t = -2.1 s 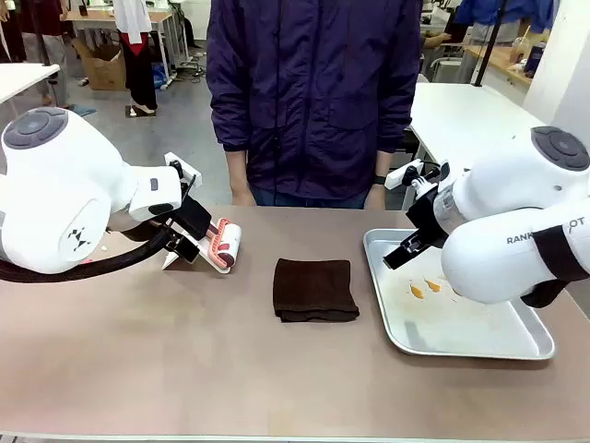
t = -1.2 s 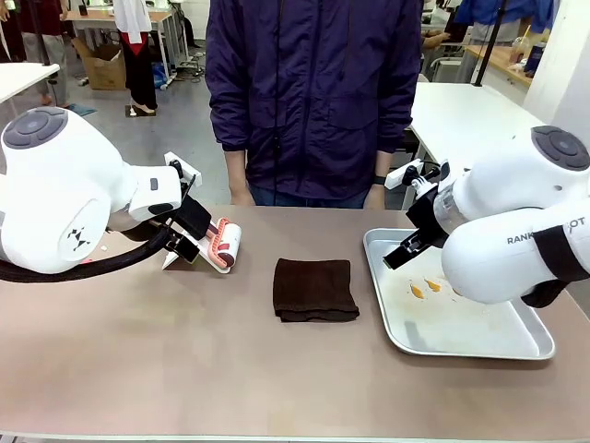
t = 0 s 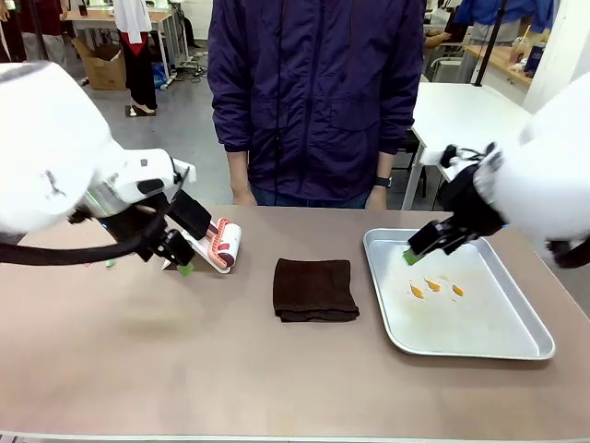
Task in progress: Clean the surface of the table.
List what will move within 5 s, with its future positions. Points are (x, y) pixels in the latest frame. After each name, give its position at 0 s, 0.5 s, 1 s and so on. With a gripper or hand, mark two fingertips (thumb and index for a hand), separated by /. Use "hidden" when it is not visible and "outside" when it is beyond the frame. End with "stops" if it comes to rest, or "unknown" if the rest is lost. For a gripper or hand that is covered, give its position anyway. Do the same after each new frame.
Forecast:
robot's left gripper: (188, 274)/(153, 259) (135, 201)/(103, 216) outside outside outside outside outside (31, 187)/(27, 219) (127, 187)/(108, 214) (167, 208)/(141, 230) (164, 208)/(137, 230)
robot's right gripper: (440, 252)/(405, 260) (483, 246)/(462, 221) (558, 230)/(563, 184) (584, 252)/outside (578, 252)/(584, 206) (580, 252)/(586, 206) (570, 249)/(574, 203) (516, 224)/(509, 182) (413, 228)/(386, 201) (379, 249)/(348, 228) (378, 249)/(345, 230)

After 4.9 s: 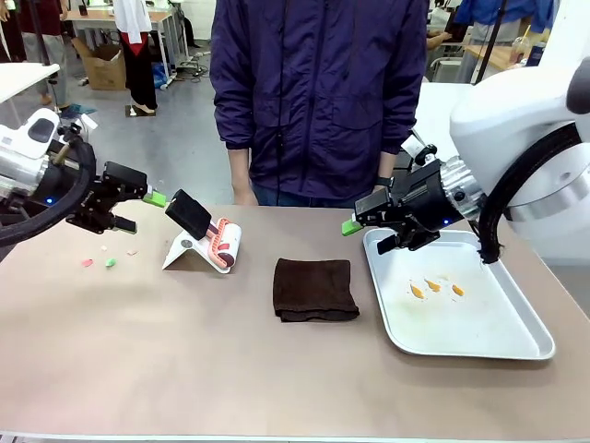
lint roller with black handle: (206, 231) (206, 231) (206, 231) (206, 231) (206, 231) (206, 231) (207, 231) (208, 230) (210, 221) (199, 199) (139, 193)
dark brown cloth: (314, 290) (314, 290) (314, 290) (314, 290) (314, 290) (314, 290) (315, 290) (316, 290) (315, 290) (320, 248) (374, 249)
robot's left gripper: (164, 205)/(138, 228) (167, 201)/(137, 221) (184, 198)/(153, 216) (190, 199)/(160, 217) (194, 203)/(164, 222) (193, 208)/(172, 221) (197, 208)/(182, 219) (194, 212)/(188, 216) (195, 204)/(188, 209) (181, 186)/(175, 192) (117, 176)/(116, 187)
robot's right gripper: (376, 250)/(344, 230) (361, 260)/(322, 249) (360, 271)/(318, 266) (350, 285)/(309, 281) (357, 286)/(316, 283) (349, 288)/(321, 286) (342, 289)/(326, 288) (335, 287)/(329, 286) (333, 286)/(328, 285) (321, 232)/(317, 230) (357, 203)/(356, 198)

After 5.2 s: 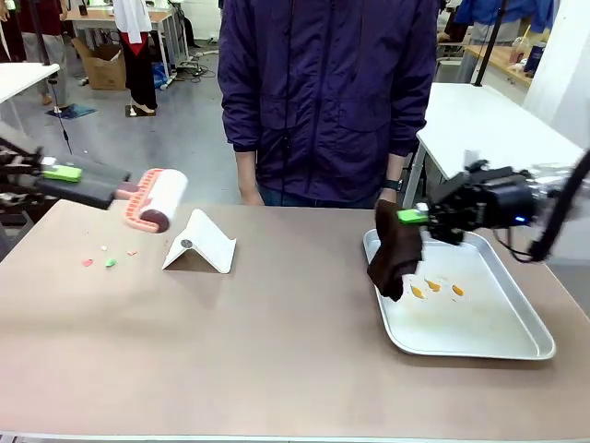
lint roller with black handle: (114, 191) (41, 217) (6, 222) stops
dark brown cloth: (395, 249) (466, 238) (504, 232) (505, 234) (506, 235) (506, 235) (506, 235) (505, 236) (490, 251) (471, 270) (469, 273)
hand on the left: (265, 216)/(258, 228) (265, 216)/(258, 228) (264, 216)/(256, 228) (263, 216)/(255, 228) (262, 216)/(255, 228) (261, 216)/(254, 228) (260, 216)/(253, 228) (260, 216)/(252, 228) (259, 216)/(252, 228) (259, 216)/(251, 228) (253, 215)/(246, 227)
hand on the right: (372, 219)/(379, 231) (372, 219)/(378, 231) (371, 219)/(377, 231) (370, 218)/(376, 230) (368, 215)/(374, 226) (366, 212)/(373, 222) (370, 186)/(381, 201) (389, 173)/(419, 195) (388, 172)/(419, 195) (387, 173)/(418, 195) (381, 181)/(407, 200)
robot's left gripper: (82, 178)/(82, 189) outside outside stops
robot's right gripper: (397, 223)/(397, 219) (476, 216)/(477, 212) (521, 211)/(523, 206) (523, 214)/(525, 210) (523, 215)/(524, 210) (523, 215)/(524, 210) (523, 214)/(524, 210) (523, 214)/(524, 210) (504, 233)/(505, 229) (478, 250)/(475, 248) (475, 265)/(472, 263)

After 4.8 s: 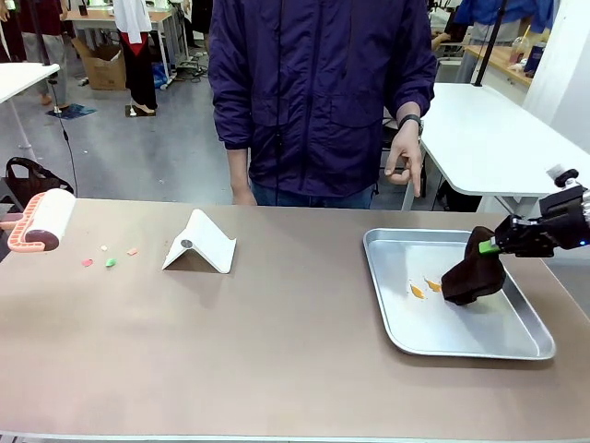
dark brown cloth: (474, 269) (461, 277) (448, 285) (419, 288) (417, 289) (430, 285) (450, 285) (464, 285) (460, 277) (470, 268) (501, 260)
hand on the left: (258, 215)/(251, 227) (245, 214)/(238, 227) (231, 213)/(225, 227) (229, 223)/(223, 236) (228, 232)/(221, 245) (232, 220)/(226, 233) (251, 216)/(244, 229) (271, 216)/(263, 228) stops
hand on the right: (386, 174)/(417, 197) (374, 191)/(394, 206) (361, 209)/(371, 215) (356, 216)/(361, 224) (358, 223)/(362, 232) (360, 214)/(365, 223) (370, 217)/(376, 228) (380, 220)/(386, 232) stops
robot's right gripper: (483, 254)/(480, 252) (459, 277)/(456, 275) (434, 280)/(431, 279) (404, 284)/(401, 284) (406, 284)/(403, 284) (425, 279)/(422, 279) (466, 281)/(463, 279) (478, 284)/(475, 282) (469, 269)/(467, 266) (480, 248)/(480, 245) (516, 241)/(517, 237)

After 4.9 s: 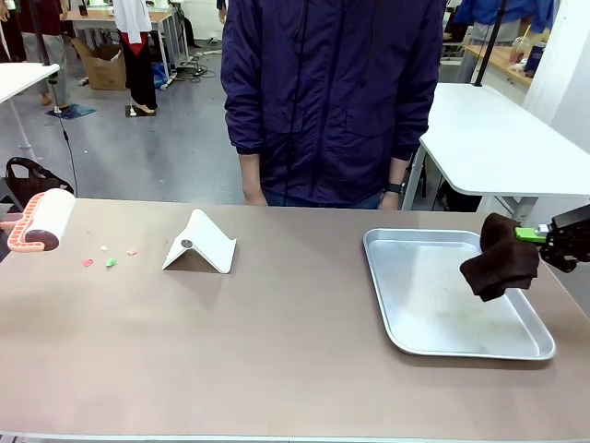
lint roller with black handle: (6, 221) (6, 221) (6, 221) (7, 223) (17, 232) (25, 245) (35, 256) (47, 257) (80, 253) (100, 250) (90, 229)
robot's left gripper: outside outside outside outside outside outside (0, 249)/outside (14, 250)/(10, 258) (51, 243)/(47, 251) (73, 240)/(69, 247) (68, 229)/(65, 237)

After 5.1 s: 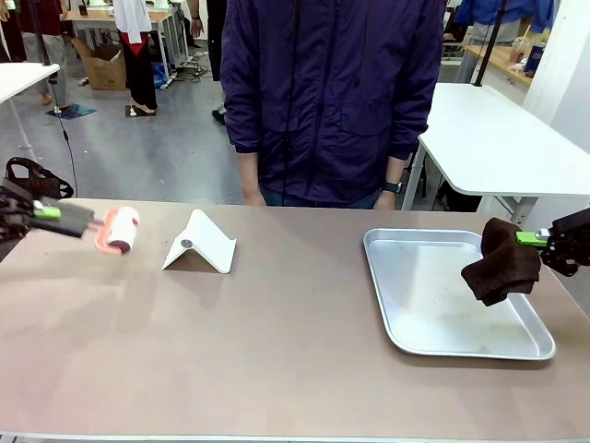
lint roller with black handle: (88, 225) (28, 196) hidden hidden hidden (7, 218) (24, 225) (47, 231) (75, 229) (96, 227) (68, 183)
robot's left gripper: (59, 216)/(56, 225) outside outside outside outside outside (2, 213)/outside (17, 221)/(12, 228) (51, 222)/(47, 229) (76, 217)/(71, 224) (39, 175)/(39, 185)

